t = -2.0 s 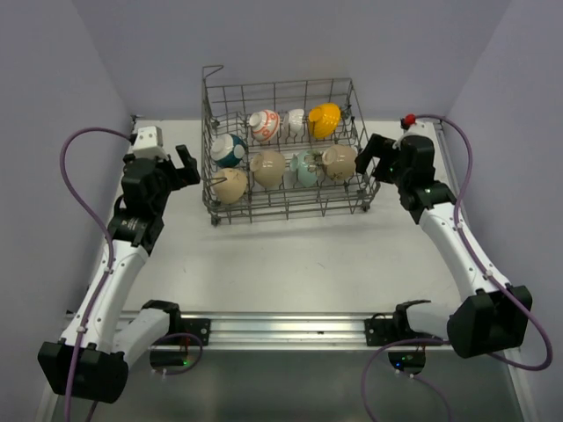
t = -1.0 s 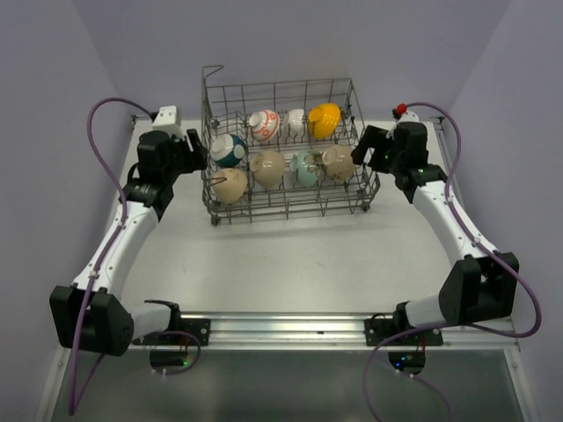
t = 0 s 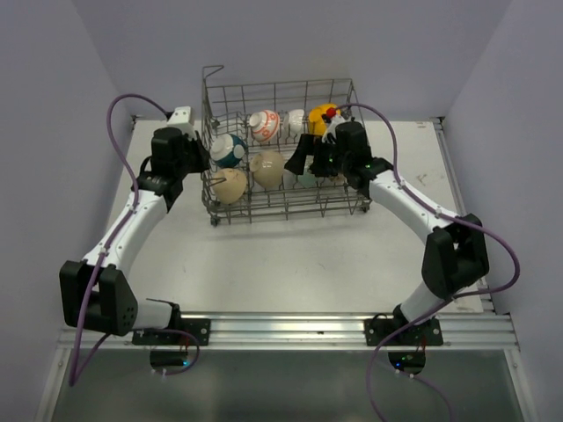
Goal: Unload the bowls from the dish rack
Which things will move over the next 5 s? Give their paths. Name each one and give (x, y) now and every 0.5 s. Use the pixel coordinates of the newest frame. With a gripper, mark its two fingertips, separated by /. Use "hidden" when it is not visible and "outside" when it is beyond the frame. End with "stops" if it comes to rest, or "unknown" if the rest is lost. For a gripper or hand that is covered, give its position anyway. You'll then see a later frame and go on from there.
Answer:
beige bowl: (340, 164) (340, 167) (341, 170) (342, 171) (343, 171) (342, 172) (341, 174) stops
robot's left gripper: (206, 155)/(209, 154) (207, 161)/(210, 161) (207, 163)/(210, 163) (207, 164)/(210, 164) (207, 165)/(210, 165) (207, 165)/(210, 165) (206, 165)/(212, 165) (207, 167)/(222, 169) (206, 167)/(229, 170) (203, 171)/(233, 174) (197, 172)/(228, 174)
robot's right gripper: (286, 166)/(310, 167) (273, 169)/(296, 173) (263, 169)/(287, 172) (258, 175)/(282, 179) (260, 175)/(280, 179) (261, 173)/(278, 177) (255, 167)/(268, 172) (253, 169)/(261, 172) (249, 167)/(252, 168) (245, 168)/(246, 168) (250, 167)/(251, 167)

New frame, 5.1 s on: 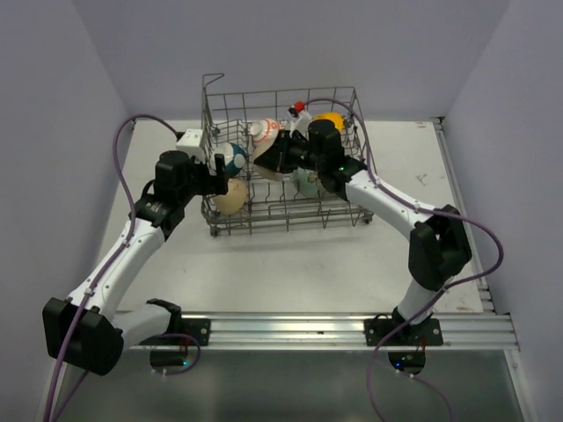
beige bowl: (269, 161) (358, 133) (406, 146) (407, 164) (402, 162) (396, 160) stops
robot's left gripper: (197, 172)/(228, 175) (192, 170)/(224, 172) (192, 170)/(224, 172) (193, 170)/(225, 173) (194, 170)/(226, 173) (195, 171)/(227, 174) (195, 171)/(227, 174) (197, 172)/(219, 173) (202, 172)/(208, 173) stops
robot's right gripper: (257, 160)/(258, 160) (350, 111)/(353, 111) (399, 139)/(401, 140) (389, 158)/(391, 159) (379, 156)/(389, 159) (373, 155)/(390, 161) (380, 121)/(401, 130) (328, 151)/(347, 154) (313, 166)/(330, 170) (305, 174)/(323, 178) (300, 176)/(318, 180)

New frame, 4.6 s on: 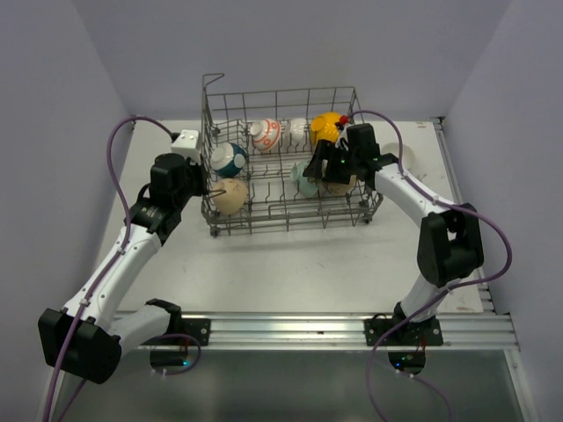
mint green bowl: (306, 178) (306, 178) (305, 178) (304, 178) (303, 179) (302, 179) (303, 177) (308, 169) (337, 149) (365, 128) (393, 136)
robot's right gripper: (304, 174)/(323, 178) (299, 174)/(316, 178) (296, 171)/(311, 175) (295, 170)/(307, 175) (298, 173)/(304, 175) (299, 173)/(304, 175) (303, 170)/(306, 173) (301, 164)/(302, 165) (303, 148)/(304, 148) (347, 110)/(348, 111) (398, 127)/(400, 128)

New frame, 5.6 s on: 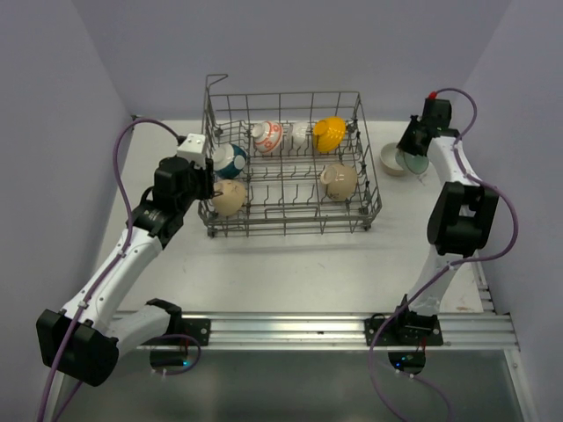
mint green bowl: (413, 158) (404, 157) (395, 158) (396, 156) stops
robot's left gripper: (200, 175)/(214, 177) (200, 175)/(215, 177) (200, 175)/(216, 177) (200, 175)/(219, 178) (197, 174)/(222, 178) (198, 174)/(218, 177) (199, 174)/(206, 175) (200, 174)/(203, 174) stops
robot's right gripper: (399, 146)/(401, 147) (393, 142)/(395, 143) (380, 150)/(385, 151) (378, 150)/(393, 152) (366, 131)/(389, 134) (336, 169)/(364, 171) (332, 174)/(359, 177) (330, 174)/(358, 178) (329, 179)/(357, 182) (326, 177)/(353, 182) (325, 174)/(350, 180)

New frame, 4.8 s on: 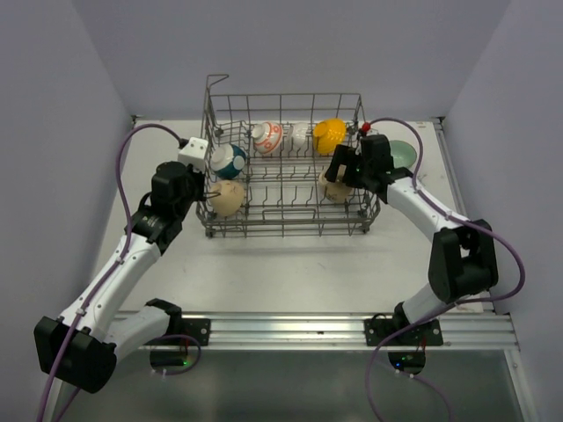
beige bowl: (336, 184) (334, 184) (334, 183) (336, 182) (338, 181) (338, 181) (339, 180) (338, 180) (337, 178) (332, 175) (329, 167)
robot's left gripper: (199, 174)/(202, 175) (198, 174)/(201, 175) (198, 174)/(201, 175) (198, 174)/(201, 175) (197, 174)/(202, 175) (191, 170)/(216, 176) (190, 170)/(220, 177) (190, 171)/(221, 179) stops
robot's right gripper: (325, 175)/(351, 181) (325, 172)/(347, 180) (323, 176)/(340, 183) (322, 179)/(336, 184) (325, 179)/(337, 183) (327, 178)/(337, 183) (328, 176)/(338, 181) (331, 175)/(337, 180) (330, 172)/(335, 175) (328, 169)/(329, 169) (327, 163)/(327, 163)

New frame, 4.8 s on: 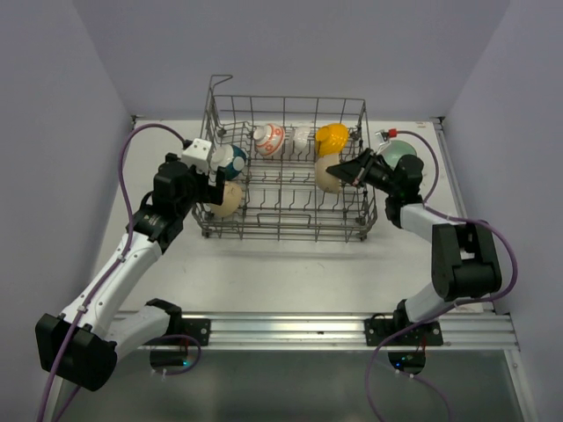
beige bowl: (329, 173) (330, 157) (376, 137) (405, 141) (399, 141) (396, 144) (398, 150) stops
robot's right gripper: (327, 169)/(328, 169) (329, 151)/(329, 151) (366, 131)/(368, 131) (391, 141)/(394, 141) (386, 137)/(388, 138) (383, 140)/(385, 140) (383, 145)/(385, 145) (377, 145)/(390, 146) (374, 127)/(398, 132) (313, 141)/(335, 144) (239, 183)/(263, 182)

